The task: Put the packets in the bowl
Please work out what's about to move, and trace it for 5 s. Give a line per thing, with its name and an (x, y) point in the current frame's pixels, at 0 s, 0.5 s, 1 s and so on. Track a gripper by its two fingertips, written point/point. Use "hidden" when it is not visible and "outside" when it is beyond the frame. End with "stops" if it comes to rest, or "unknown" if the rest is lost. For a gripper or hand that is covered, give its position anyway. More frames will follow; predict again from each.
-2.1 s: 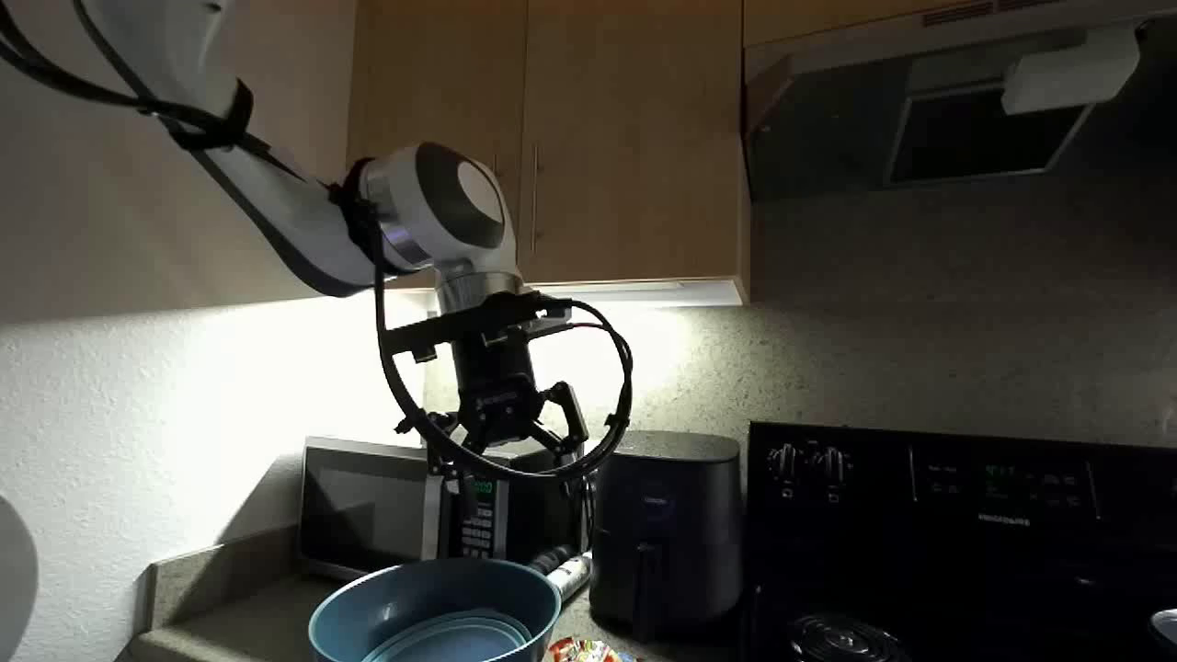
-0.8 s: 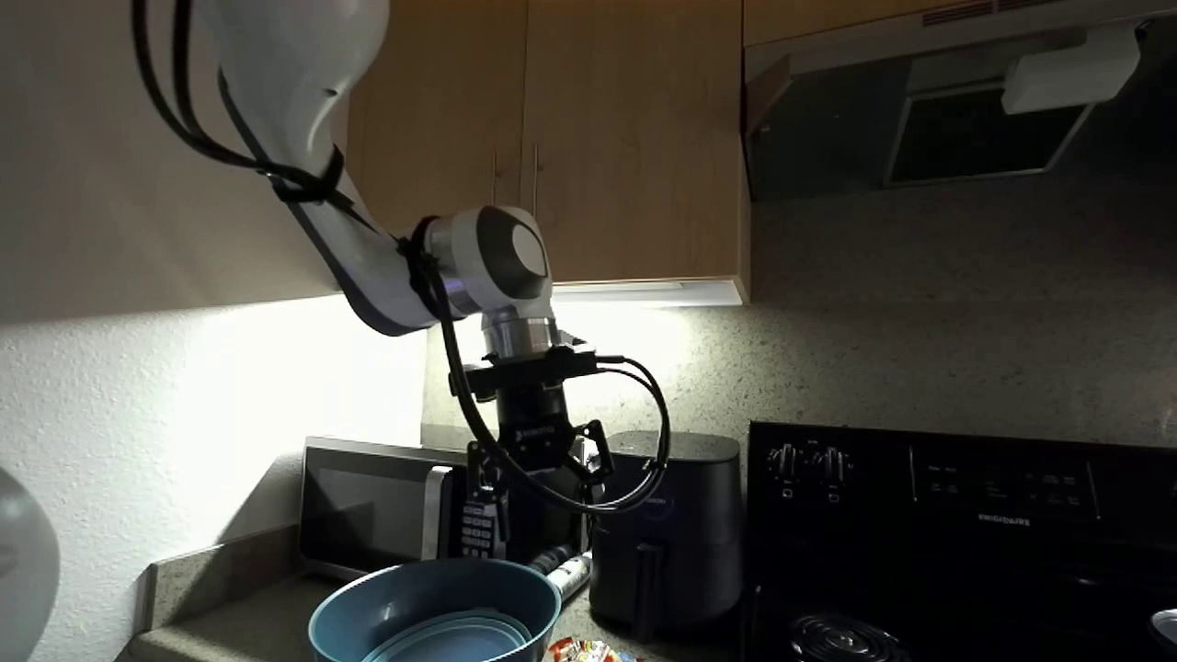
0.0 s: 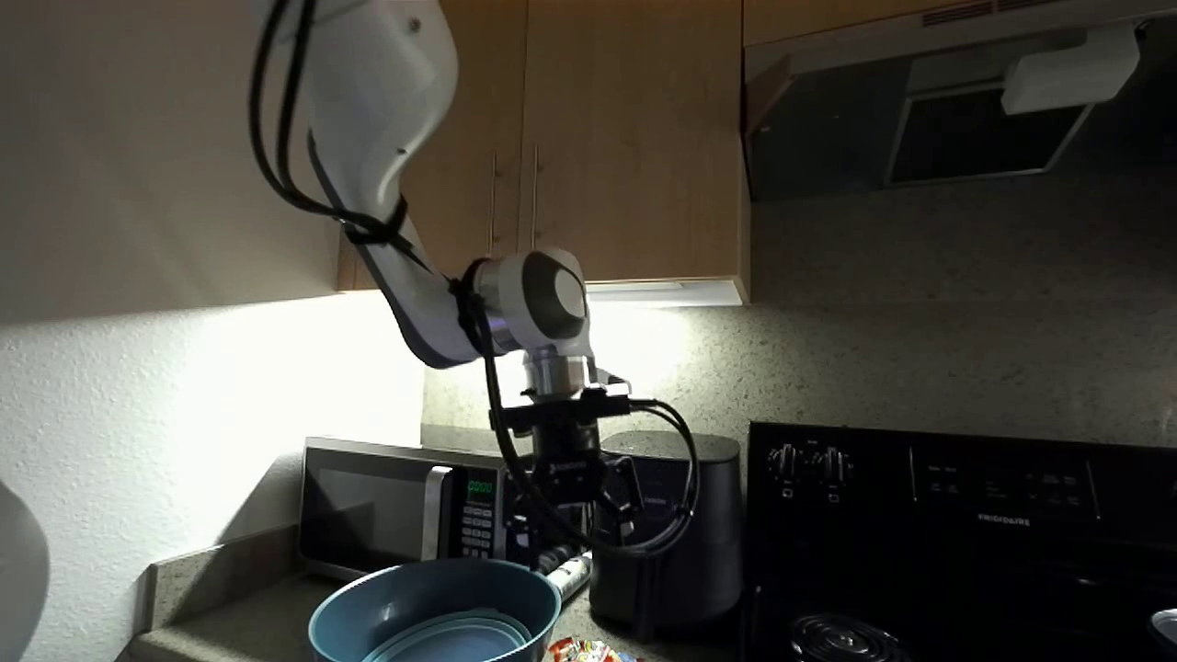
gripper: (620, 561)/(541, 570) (647, 589)/(574, 593) (650, 591)/(578, 595) (674, 620)/(602, 626) outside outside outside outside outside outside (667, 660)/(656, 660)

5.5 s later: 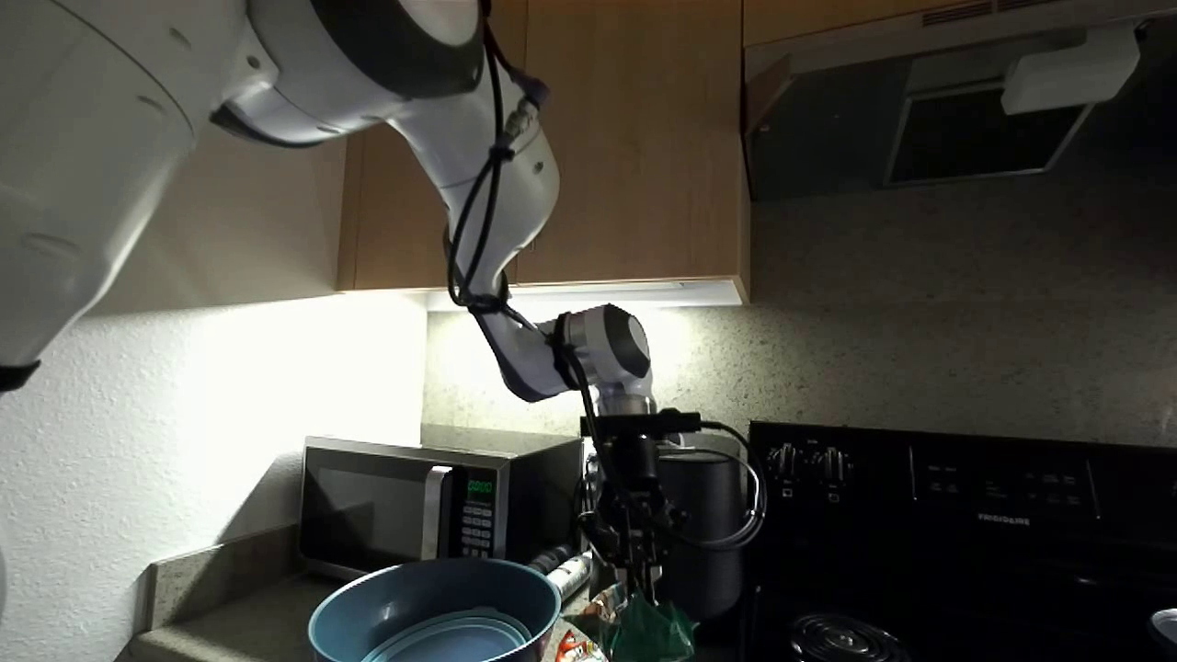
green snack packet: (638, 629) (601, 595) (541, 557) (496, 577) (462, 626) (449, 644) stops
gripper: (650, 607)/(637, 608) (615, 570)/(602, 572) (560, 525)/(548, 528) (523, 556)/(513, 559) (500, 595)/(485, 599) (558, 548)/(514, 560) (631, 550)/(562, 559) (665, 596)/(593, 602) (665, 597)/(594, 603) (658, 581)/(596, 587) (649, 591)/(589, 597)

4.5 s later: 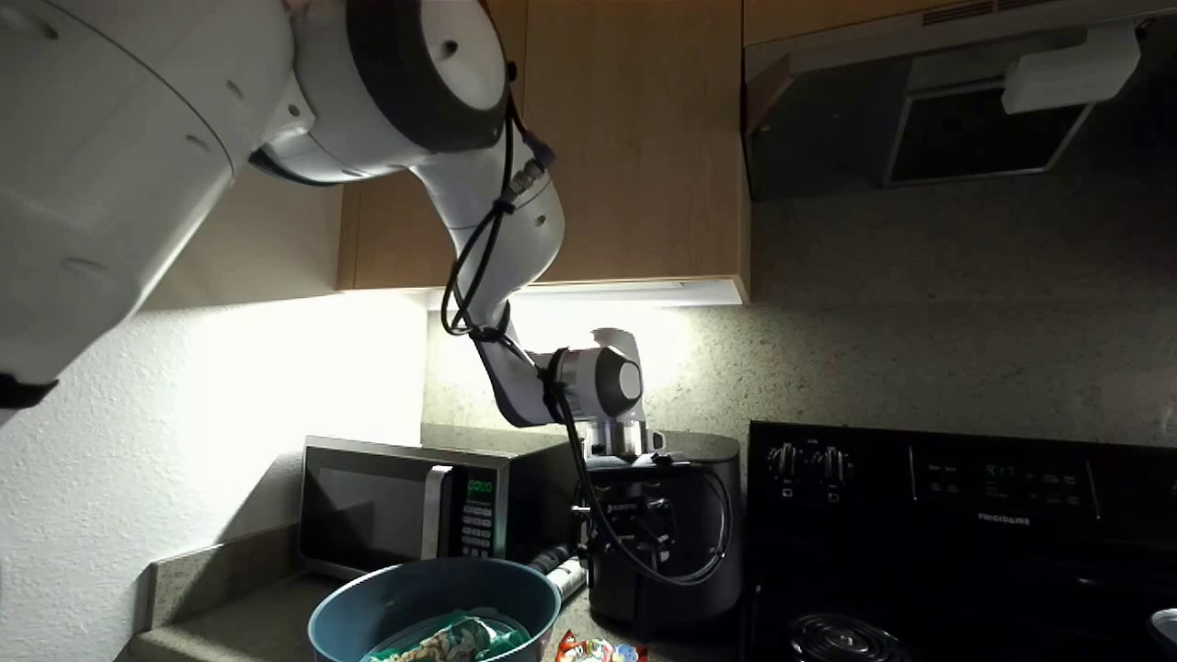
green snack packet: (449, 644) (449, 644) (449, 644) (449, 644) (449, 644) (449, 644) (449, 644) (449, 644) (446, 644) (441, 641) (441, 605)
gripper: (657, 581)/(595, 587) (649, 591)/(589, 597) (641, 631)/(577, 632) (636, 630)/(573, 627) (649, 619)/(586, 612) (650, 630)/(582, 620) (631, 603)/(559, 596) (619, 590)/(546, 591) (571, 634)/(502, 619) outside/(506, 653) (530, 653)/(522, 650)

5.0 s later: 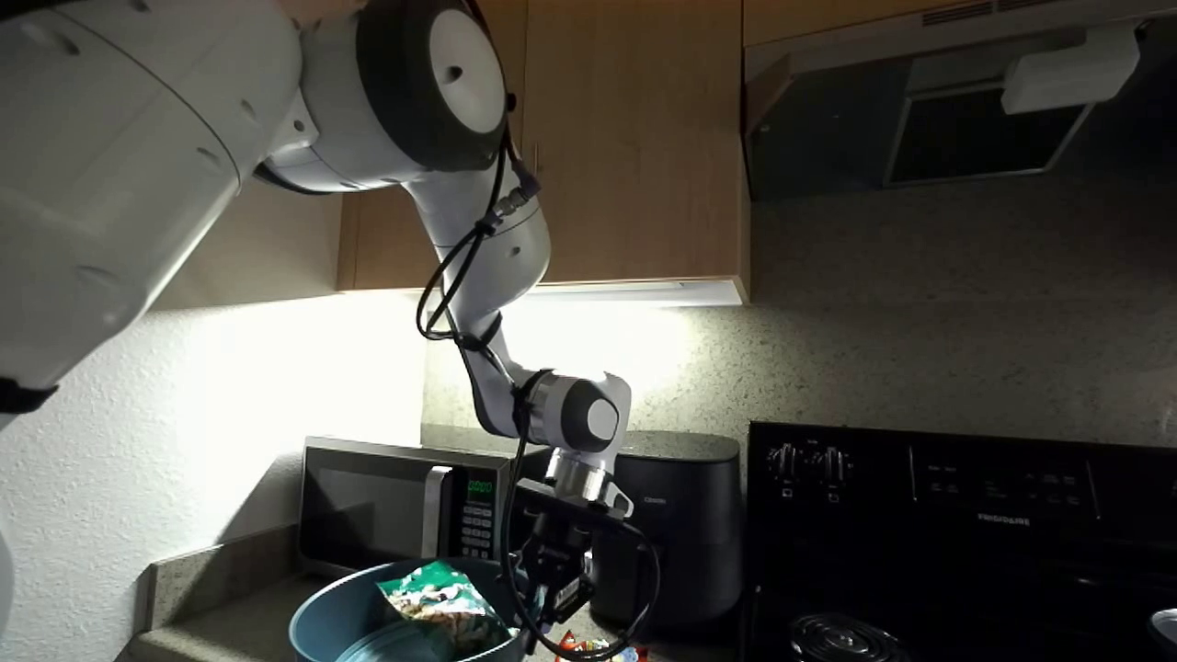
green snack packet: (441, 605) (419, 590) (389, 608) (384, 620) (396, 626) (408, 631) stops
large blue bowl: (412, 622) (379, 620) (362, 618) (360, 618) (370, 618) (379, 618) stops
gripper: (530, 653)/(522, 650) (497, 643)/(493, 642) (472, 638)/(468, 637) (493, 627)/(460, 617) (544, 598)/(489, 583) (568, 592)/(513, 574) (614, 621)/(565, 592) (612, 659)/(564, 626) (617, 651)/(570, 621) outside/(559, 652) outside

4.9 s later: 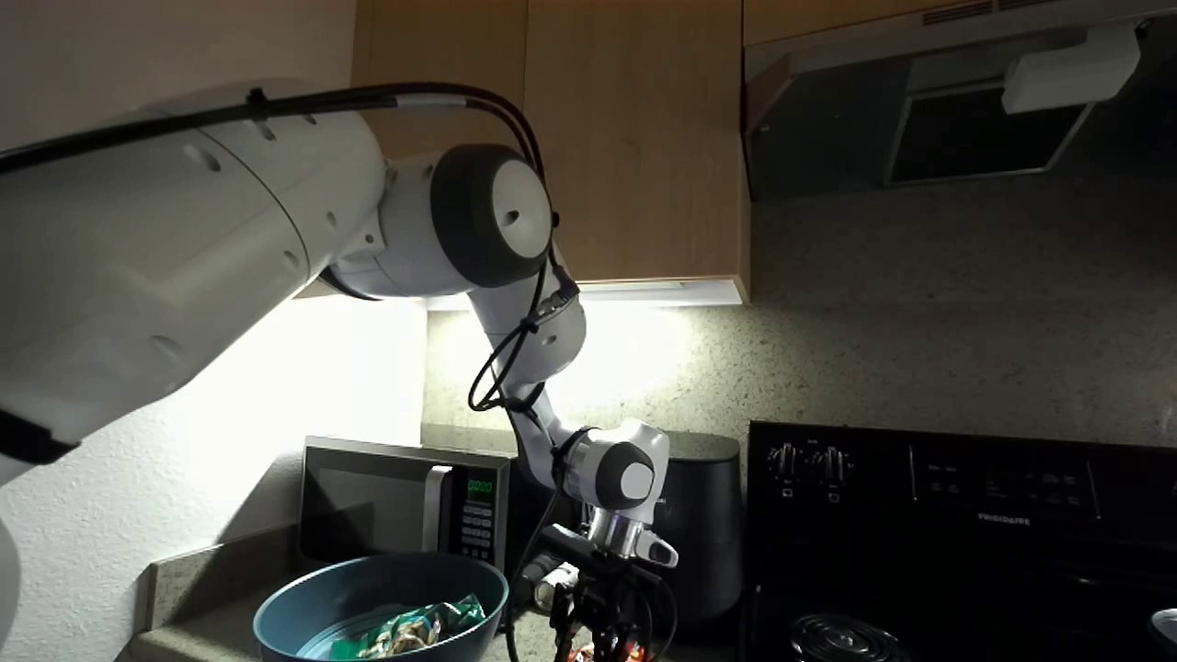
red snack packet: (603, 657) (599, 653) (590, 634) (580, 593) (542, 545) (463, 549) (390, 604) (359, 644) stops
gripper: outside outside (551, 639)/(551, 639) (553, 607)/(553, 606) (515, 553)/(515, 553) (436, 549)/(435, 549) (394, 589)/(379, 585) (465, 576)/(419, 566) (565, 589)/(505, 572) (606, 610)/(548, 589) (623, 626)/(566, 603)

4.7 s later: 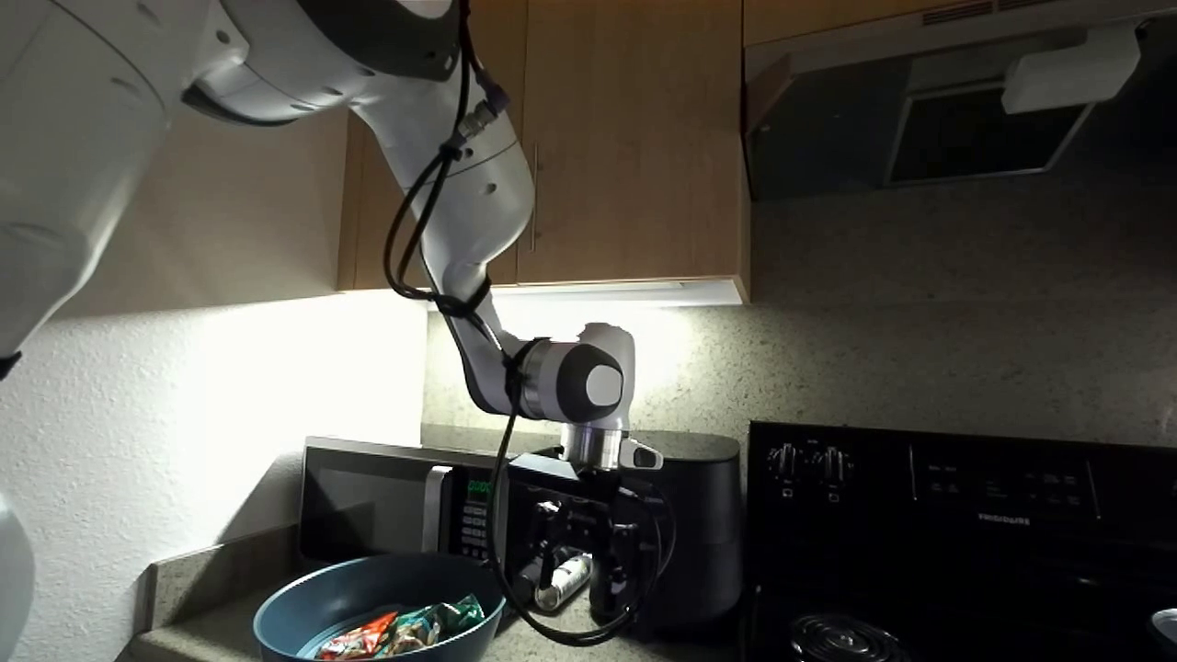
gripper: (606, 611)/(549, 590) (645, 641)/(588, 618) outside/(619, 653) outside outside outside outside outside outside outside (648, 652)/(645, 651)

